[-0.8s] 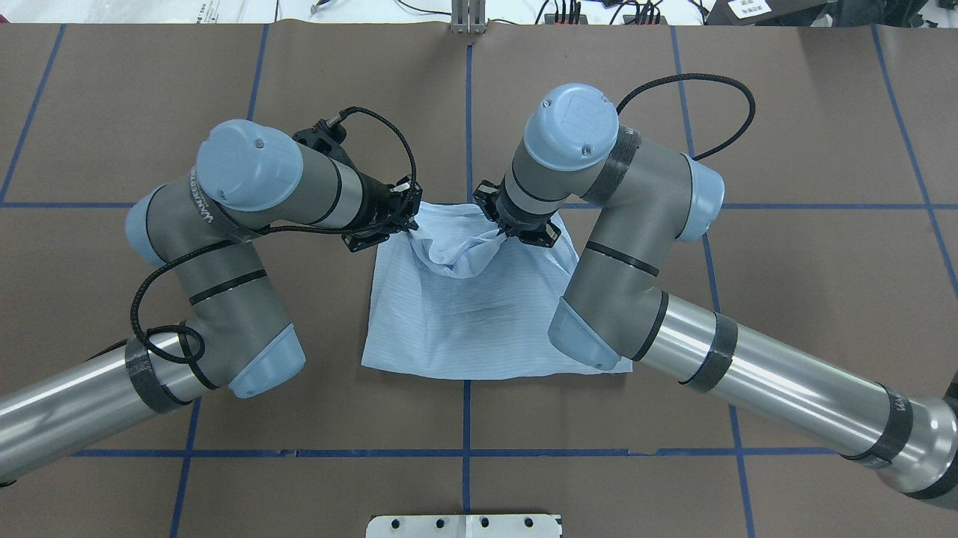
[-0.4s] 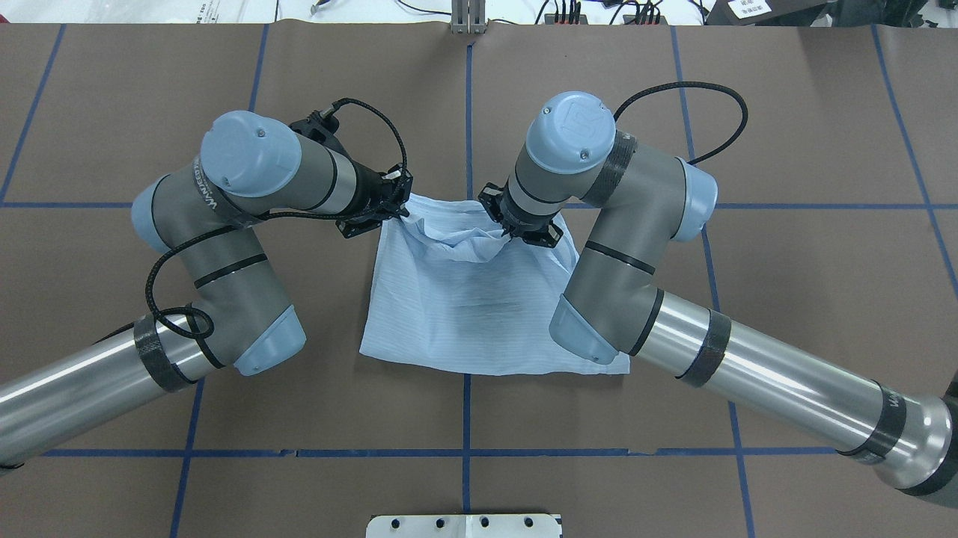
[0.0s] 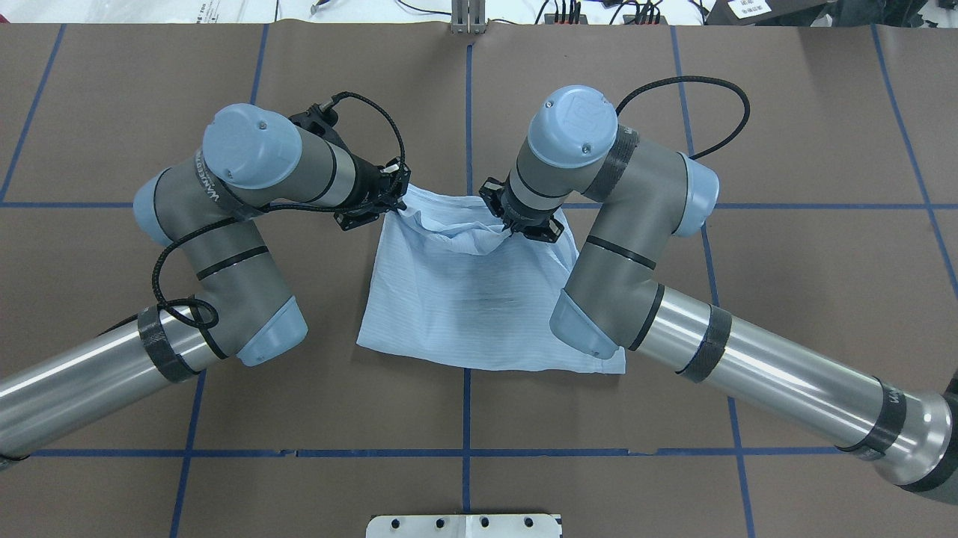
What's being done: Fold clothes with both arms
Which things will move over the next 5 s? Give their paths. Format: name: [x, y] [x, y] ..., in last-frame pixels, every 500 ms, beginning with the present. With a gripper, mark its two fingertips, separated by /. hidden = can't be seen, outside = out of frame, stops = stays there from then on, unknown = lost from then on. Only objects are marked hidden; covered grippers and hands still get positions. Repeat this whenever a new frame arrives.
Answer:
robot's left gripper: [400, 206]/[400, 205] [399, 198]/[410, 189] [325, 169]/[366, 135] [209, 139]/[259, 116] [28, 96]/[86, 93] outside outside outside outside outside outside
robot's right gripper: [508, 230]/[510, 231] [501, 208]/[522, 224] [489, 187]/[536, 218] [552, 148]/[607, 162] [724, 99]/[784, 94] [920, 130]/outside outside outside outside outside outside

